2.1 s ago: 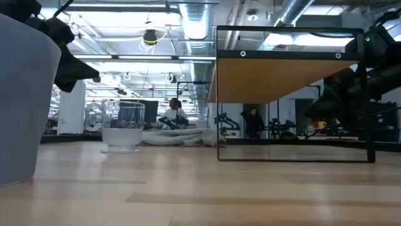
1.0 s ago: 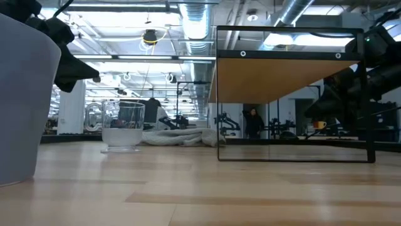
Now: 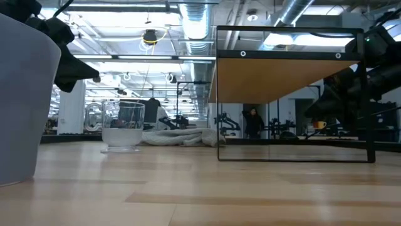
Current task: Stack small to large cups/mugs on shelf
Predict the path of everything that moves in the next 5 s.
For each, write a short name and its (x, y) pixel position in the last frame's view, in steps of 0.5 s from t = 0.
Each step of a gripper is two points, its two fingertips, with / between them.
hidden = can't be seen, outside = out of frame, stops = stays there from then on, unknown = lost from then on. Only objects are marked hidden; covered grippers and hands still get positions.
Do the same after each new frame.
robot's left gripper: (98, 76)/(98, 76) (98, 76)/(98, 76) (98, 76)/(98, 76) (101, 68)/(101, 68) (107, 64)/(107, 62) (108, 36)/(107, 31) (124, 17)/(123, 12) (135, 12)/(131, 6) outside (110, 8)/outside (106, 12)/outside

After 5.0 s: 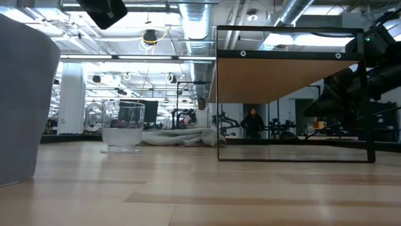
large gray faceted mug: (11, 100) (11, 100) (11, 100) (11, 100) (11, 100) (11, 100) (7, 96) (5, 88) (45, 70) (149, 32) (217, 28)
robot's left gripper: (106, 12)/outside (52, 52)/(18, 23) (44, 73)/(9, 51) (79, 53)/(56, 24) (71, 58)/(44, 32) (55, 70)/(27, 45) (29, 113)/outside (23, 99)/(20, 97) (102, 76)/(101, 75) (168, 47)/(168, 46) (225, 40)/(225, 39)

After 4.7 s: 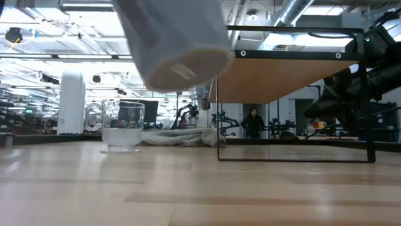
large gray faceted mug: (170, 22) (247, 33) (247, 32) (247, 31) (247, 28) (244, 17) (241, 6) (307, 13) (288, 41) (278, 85) (281, 99)
robot's left gripper: (187, 41)/(186, 40) (248, 46)/(249, 45) (265, 52)/(266, 51) (240, 44)/(241, 43) (226, 27)/(226, 26) (176, 6)/(176, 4) outside outside (238, 27)/(239, 25) (232, 60)/(233, 58) (230, 63)/(231, 61)

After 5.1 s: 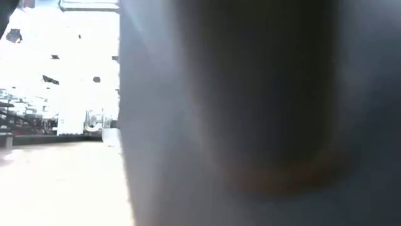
large gray faceted mug: (282, 100) (305, 103) (310, 104) (290, 104) (285, 104) stops
robot's left gripper: (238, 69)/(239, 68) (256, 83)/(257, 81) (257, 90)/(277, 65) (257, 92)/(284, 52) (237, 62)/(253, 32) (219, 19)/outside outside outside outside (100, 17)/(103, 8) (96, 16)/(96, 16)
robot's right gripper: (302, 116)/(303, 118) (302, 116)/(303, 118) (302, 116)/(303, 118) (302, 116)/(303, 118) (302, 116)/(303, 118) (302, 116)/(303, 118) (302, 116)/(303, 118) (293, 88)/(293, 90) (291, 21)/(290, 22) outside outside

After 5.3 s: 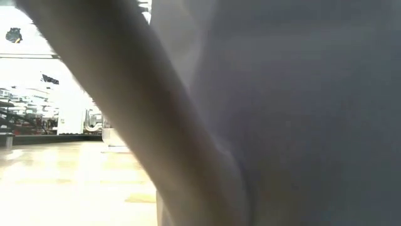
robot's left gripper: outside (96, 31)/(96, 31) (97, 32)/(97, 32) (98, 34)/(98, 34) (103, 39)/(103, 39) (103, 40)/(103, 40) (102, 47)/(102, 47) (96, 54)/(96, 54) (96, 54)/(96, 54) (95, 55)/(95, 55) (91, 63)/(91, 63)

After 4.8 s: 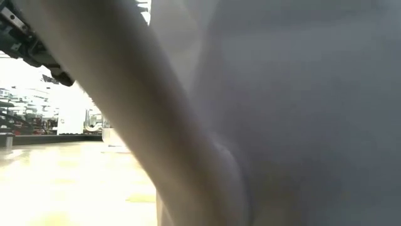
large gray faceted mug: (285, 104) (285, 104) (285, 104) (274, 104) (266, 104) (264, 104) (264, 104) (263, 104) (263, 104) (276, 102) (247, 105)
robot's left gripper: (91, 63)/(91, 63) (91, 64)/(91, 64) (88, 67)/(88, 67) (86, 72)/(86, 72) (86, 75)/(86, 75) (86, 74)/(86, 74) (86, 74)/(86, 74) (86, 74)/(86, 74) (84, 78)/(84, 78) stops
robot's right gripper: outside outside outside/(245, 6) outside/(256, 31) outside/(247, 30) (269, 20)/(260, 48) (284, 6)/(271, 40) (275, 21)/(265, 50) (257, 12)/(250, 43) (247, 34)/(241, 63) (238, 49)/(237, 57)

